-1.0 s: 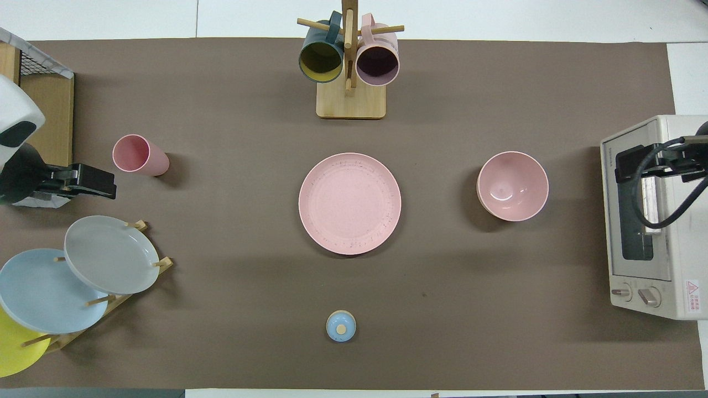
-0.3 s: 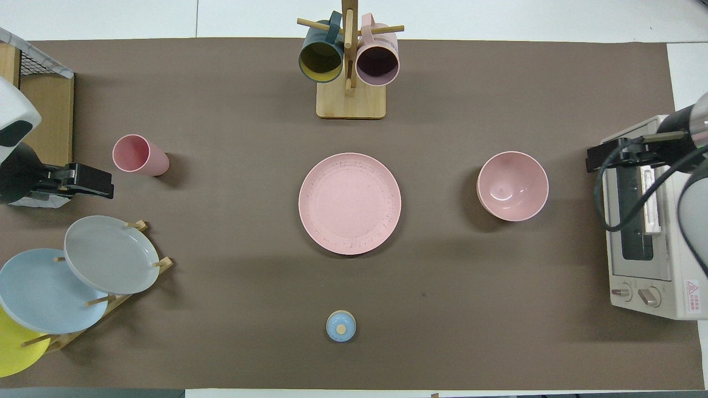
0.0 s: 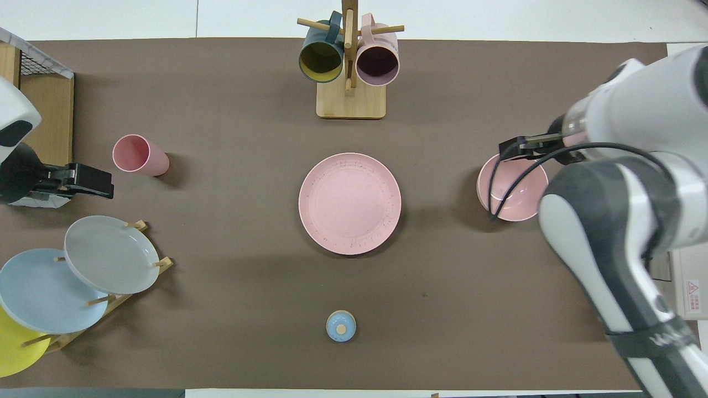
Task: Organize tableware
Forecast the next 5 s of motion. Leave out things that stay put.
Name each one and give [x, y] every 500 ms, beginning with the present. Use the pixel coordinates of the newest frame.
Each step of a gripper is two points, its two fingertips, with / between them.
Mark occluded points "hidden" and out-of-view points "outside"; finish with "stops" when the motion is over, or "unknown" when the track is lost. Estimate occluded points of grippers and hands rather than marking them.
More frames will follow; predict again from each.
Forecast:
pink bowl: [512, 186] [512, 186] [512, 186] [513, 184] [513, 184] hidden [362, 194] [355, 201] stops
robot's left gripper: [105, 190]/[44, 192] [105, 190]/[44, 192] [105, 190]/[44, 192] [105, 190]/[44, 192] [105, 190]/[44, 192] [108, 190]/[47, 192] [135, 166]/[82, 168] [169, 141]/[126, 144] [173, 152]/[135, 155] [151, 154]/[148, 154] [164, 136]/[161, 137]
robot's right gripper: [561, 150]/[510, 155] [498, 168]/[457, 174] [490, 184]/[461, 188] [477, 189]/[471, 190] [455, 180]/[453, 180] [343, 194]/[341, 194] [330, 194]/[328, 194] [322, 207]/[320, 207] [331, 199]/[313, 200] [438, 147]/[410, 149] [627, 155]/[567, 162]

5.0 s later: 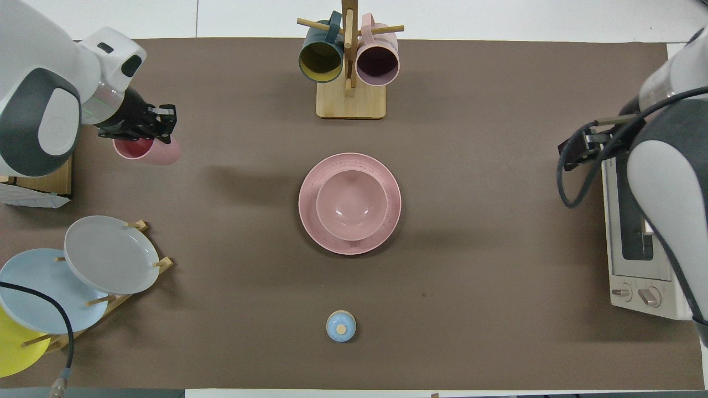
pink handleless cup: [146, 143] [289, 166] hidden hidden hidden hidden [363, 202] [361, 207] [358, 213] [360, 209] [361, 207]
robot's left gripper: [164, 136]/[161, 137] [314, 153]/[311, 154] [359, 183]/[357, 184] [360, 189]/[358, 190] [360, 188]/[358, 188] [366, 181]/[346, 189] [300, 145]/[253, 167] [132, 148]/[73, 168] [105, 155]/[44, 172] [73, 173]/[11, 185] [85, 185]/[24, 195]
robot's right gripper: [627, 155]/[567, 162] [658, 181]/[599, 187] [680, 188]/[620, 191] [688, 188]/[629, 192] [696, 187]/[637, 191] stops

